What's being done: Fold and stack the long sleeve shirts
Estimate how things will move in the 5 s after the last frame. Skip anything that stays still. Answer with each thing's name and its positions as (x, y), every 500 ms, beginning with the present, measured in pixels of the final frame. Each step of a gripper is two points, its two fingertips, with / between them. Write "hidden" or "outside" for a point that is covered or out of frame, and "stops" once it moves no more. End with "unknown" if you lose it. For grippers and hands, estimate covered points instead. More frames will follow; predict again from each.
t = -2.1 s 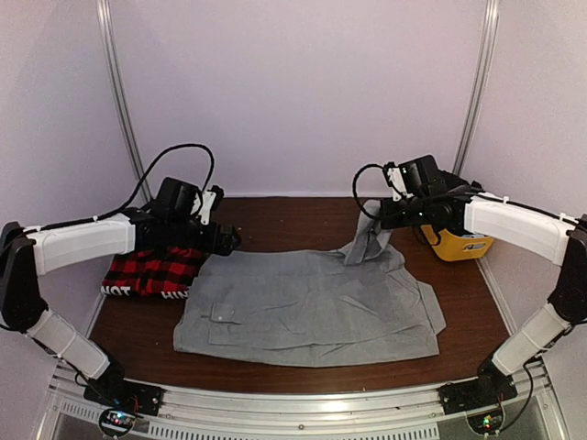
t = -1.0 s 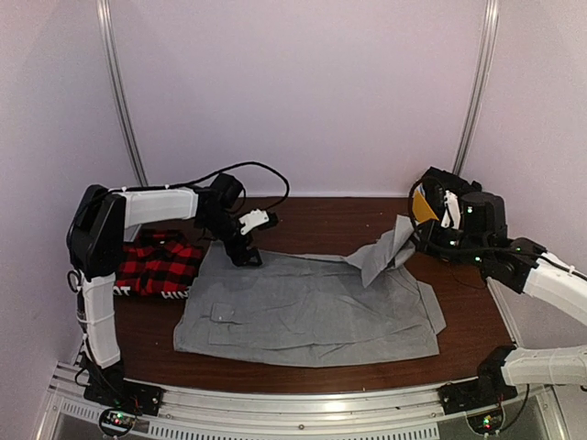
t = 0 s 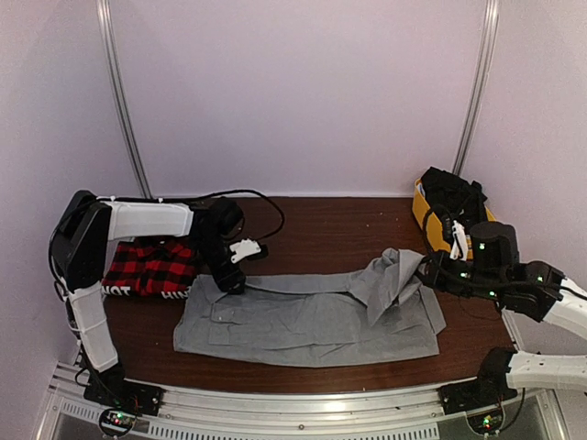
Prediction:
robot's left gripper: (234, 277)/(242, 293) (219, 281)/(227, 298) (210, 282)/(218, 300) (224, 267)/(235, 289) (266, 256)/(281, 277) (273, 249)/(289, 268) (254, 257)/(275, 273) (242, 264)/(265, 277) (222, 284)/(245, 295) (213, 292)/(237, 301) (211, 290)/(235, 299)
robot's right gripper: (411, 265)/(411, 265) (415, 275)/(415, 275) (413, 278)/(415, 279) (410, 306)/(413, 307) (393, 313)/(411, 315) (390, 340)/(417, 338) (408, 258)/(436, 265) (377, 254)/(401, 254) (398, 277)/(418, 276) (403, 272)/(424, 274) (384, 282)/(399, 284)

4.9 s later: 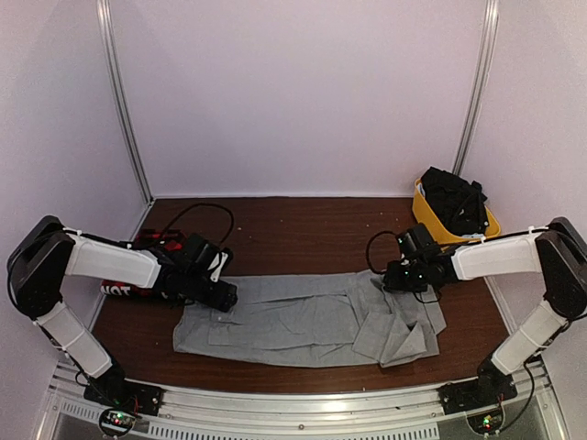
robot's left gripper: (212, 291)/(235, 300) (201, 290)/(226, 299) (203, 284)/(225, 289) (205, 298)/(222, 300) (206, 297)/(223, 298) (207, 297)/(223, 298) (206, 297)/(223, 298) (206, 296)/(223, 298) (204, 292)/(227, 295) (208, 282)/(232, 285) (209, 282)/(232, 285)
robot's right gripper: (384, 279)/(401, 281) (400, 292)/(414, 292) (397, 283)/(412, 282) (375, 295)/(390, 293) (391, 296)/(398, 295) (396, 289)/(397, 289) (404, 302)/(404, 302) (413, 309)/(416, 309) (405, 299)/(424, 302) (388, 337)/(408, 333) (369, 363)/(391, 351)

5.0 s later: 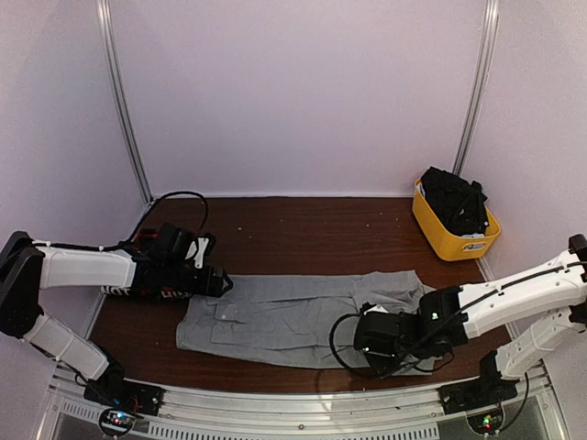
robot's left gripper: (209, 282)/(232, 285) (209, 282)/(232, 285) (209, 282)/(232, 285) (210, 281)/(233, 284) (239, 238)/(252, 250) (295, 243)/(300, 279) (332, 258)/(332, 272) (325, 270)/(325, 270) (352, 310)/(352, 311) (350, 318)/(350, 319) (307, 251)/(308, 251)
robot's right gripper: (369, 363)/(391, 351) (384, 370)/(400, 357) (391, 360)/(395, 358) (390, 346)/(390, 346) (373, 288)/(373, 288) (357, 263)/(357, 263) (354, 257)/(354, 257) (369, 259)/(379, 255) (405, 244)/(424, 245) (409, 253)/(428, 255) (405, 265)/(422, 266)

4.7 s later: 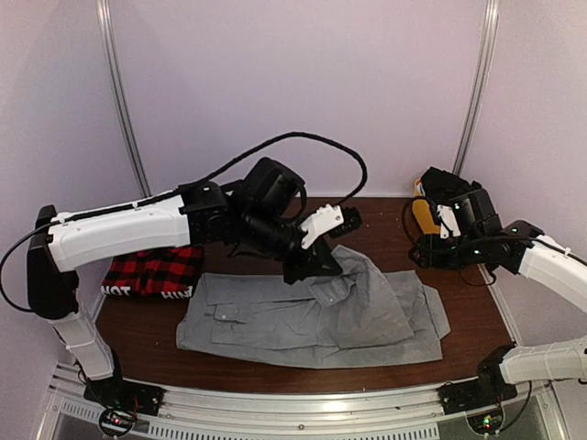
robot's left gripper: (339, 272)/(340, 272) (292, 261)/(292, 261) (256, 269)/(257, 269) (252, 274)/(252, 274) (246, 281)/(246, 281) (243, 288)/(243, 288) (226, 289)/(240, 290) (216, 256)/(236, 258) (244, 285)/(260, 289) (235, 293)/(252, 298) (222, 264)/(246, 270)
robot's right gripper: (410, 254)/(429, 256) (396, 276)/(412, 277) (393, 296)/(408, 296) (394, 293)/(410, 294) (395, 282)/(413, 283) (396, 282)/(414, 283) (397, 278)/(414, 279) (377, 281)/(393, 280) (372, 296)/(389, 295) (382, 285)/(400, 284) (387, 297)/(405, 297)

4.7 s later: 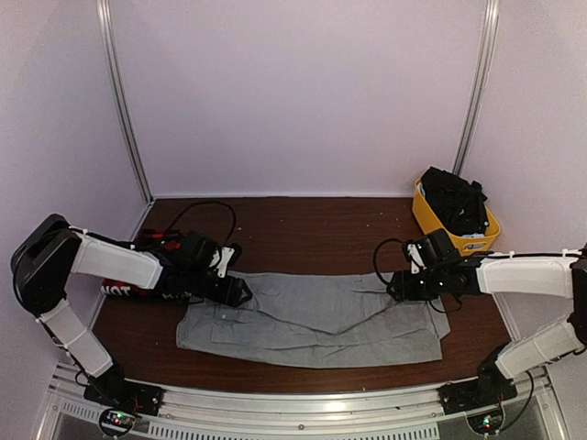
grey long sleeve shirt: (312, 319) (307, 306) (302, 294) (304, 289) (318, 299) (324, 297) (326, 288) (327, 282) stops
robot's left gripper: (233, 291)/(251, 296) (211, 256)/(240, 262) (220, 281)/(246, 288) (225, 302)/(248, 309) (261, 324)/(281, 336) (284, 338)/(302, 358) (279, 315)/(300, 340) (289, 339)/(303, 362) (290, 324)/(301, 354) (249, 266)/(273, 287) (236, 265)/(262, 282)
robot's right gripper: (387, 289)/(405, 290) (381, 288)/(399, 287) (349, 240)/(365, 234) (355, 222)/(373, 216) (369, 259)/(388, 257) (368, 249)/(386, 249) (345, 224)/(361, 222) (359, 213)/(381, 211) (360, 272)/(384, 263) (341, 344)/(364, 322) (342, 368)/(361, 344)

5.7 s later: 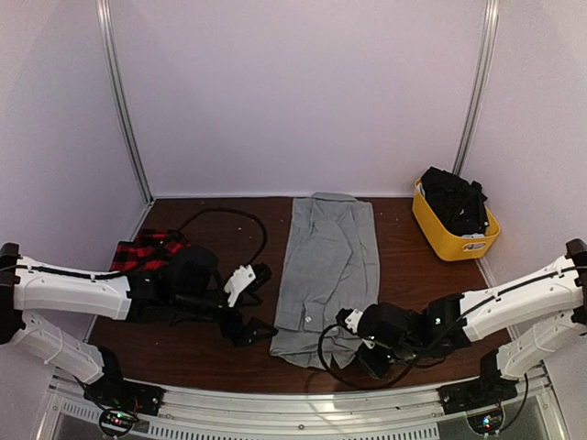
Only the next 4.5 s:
grey long sleeve shirt: (328, 284) (333, 289) (333, 289) (330, 298) (323, 301) (322, 284) (321, 278) stops
robot's left gripper: (261, 301)/(276, 330) (284, 336)/(285, 376) (280, 344)/(280, 366) (285, 361)/(285, 362) (282, 366)/(282, 366) (279, 290)/(279, 291) (278, 286)/(278, 286) (265, 287)/(272, 290) (267, 270)/(278, 274) (265, 285)/(275, 289)
robot's right gripper: (358, 356)/(358, 356) (361, 352)/(361, 352) (362, 357)/(362, 357) (364, 367)/(364, 367) (366, 375)/(366, 375) (363, 280)/(364, 280) (353, 271)/(353, 271) (363, 260)/(373, 255) (362, 274)/(379, 269) (348, 279)/(360, 277)

